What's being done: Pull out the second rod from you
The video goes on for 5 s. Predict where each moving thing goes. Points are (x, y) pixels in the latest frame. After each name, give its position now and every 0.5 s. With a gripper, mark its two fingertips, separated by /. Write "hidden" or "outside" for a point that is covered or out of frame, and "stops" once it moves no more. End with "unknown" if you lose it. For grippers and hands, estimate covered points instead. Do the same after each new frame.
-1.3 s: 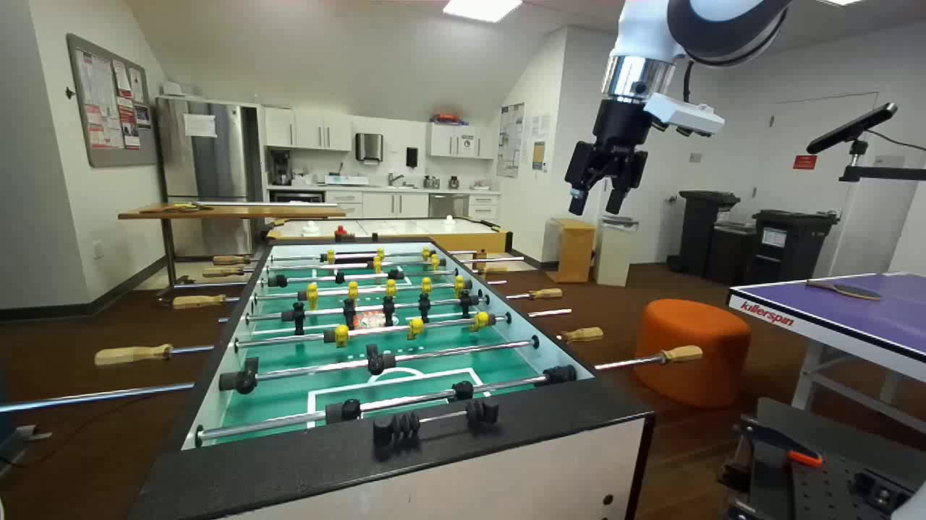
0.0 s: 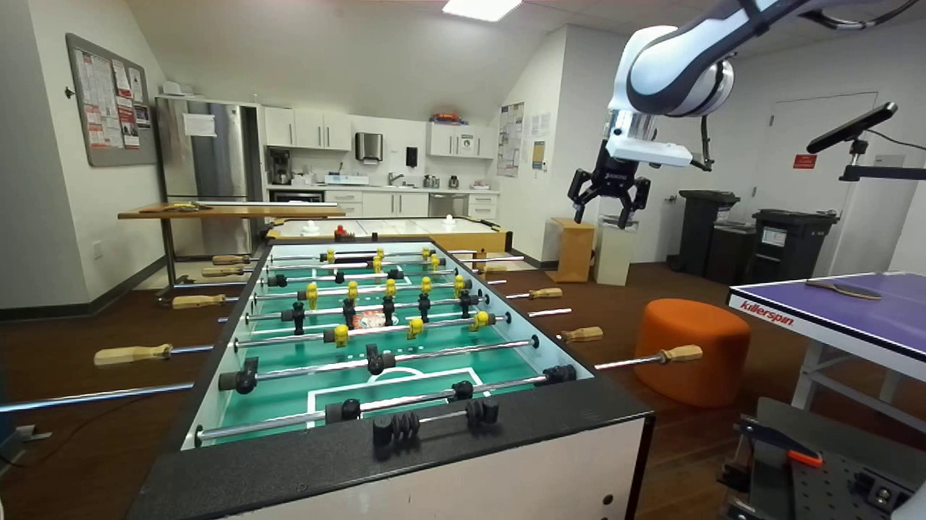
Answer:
gripper: (618, 227)/(578, 222) (606, 269)/(568, 261) (606, 271)/(569, 264) (609, 280)/(575, 267) (614, 303)/(587, 286) (613, 309)/(587, 293) (615, 323)/(589, 307) (606, 329)/(582, 313) (595, 334)/(573, 317) (589, 340)/(567, 323) (583, 343)/(571, 333)

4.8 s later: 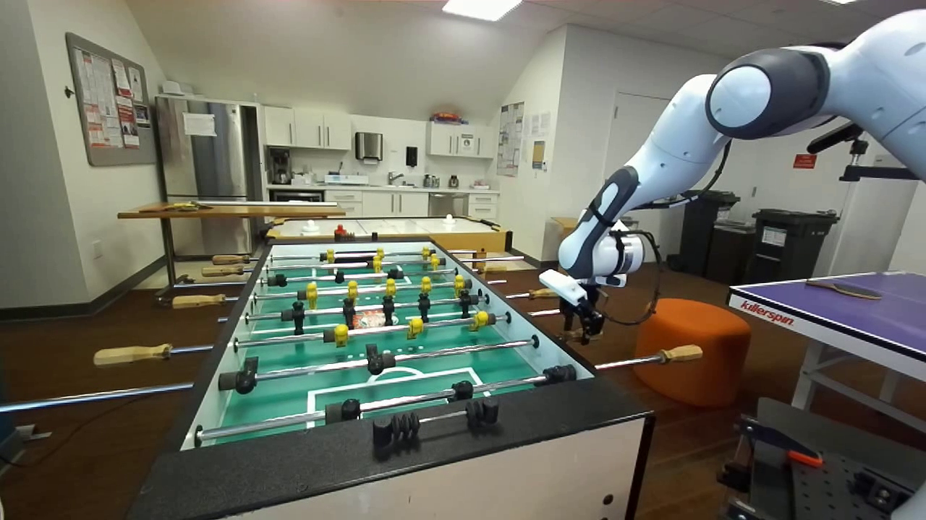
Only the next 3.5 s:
foosball rod with two black players: (330, 367) (342, 365) (357, 363) (391, 359) (420, 355) (444, 353) (461, 350) (471, 349)
gripper: (586, 343)/(568, 329) (583, 343)/(573, 336) (602, 340)/(593, 333) (626, 337)/(617, 330) (645, 334)/(636, 327) (662, 331)/(654, 324) (675, 329)/(667, 322) (679, 328)/(671, 321)

